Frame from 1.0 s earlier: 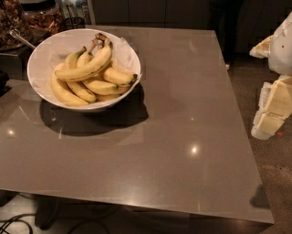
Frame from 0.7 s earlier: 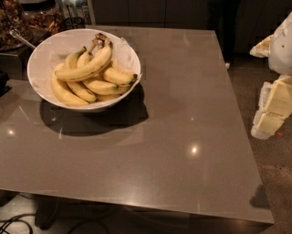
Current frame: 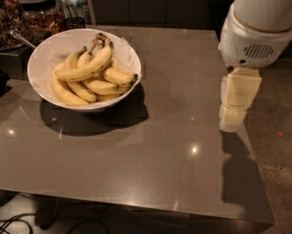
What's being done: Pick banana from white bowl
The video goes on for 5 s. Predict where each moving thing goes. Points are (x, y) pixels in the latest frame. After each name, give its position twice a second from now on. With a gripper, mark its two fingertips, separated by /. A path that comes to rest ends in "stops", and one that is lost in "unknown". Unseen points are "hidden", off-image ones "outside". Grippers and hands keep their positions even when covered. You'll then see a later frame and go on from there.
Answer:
robot gripper: (229, 129)/(220, 48) (205, 118)/(199, 42) (198, 112)/(193, 37) (175, 97)/(170, 27) (158, 89)/(153, 21) (140, 82)/(135, 17) (126, 80)/(120, 19) (113, 80)/(107, 24) (104, 80)/(97, 30) (99, 82)/(92, 35) (98, 84)/(90, 40)

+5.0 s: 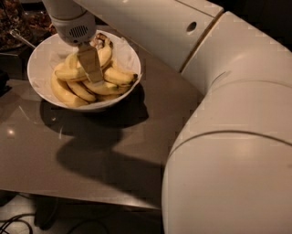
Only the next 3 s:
yellow banana: (89, 67) (89, 67) (89, 67) (89, 67) (90, 66) (93, 65) (98, 63)
robot gripper: (98, 84)/(90, 40) (99, 84)/(91, 42) (101, 85)/(92, 44) (104, 86)/(95, 46) (105, 84)/(96, 50) (102, 76)/(98, 60) (107, 75)/(103, 58)

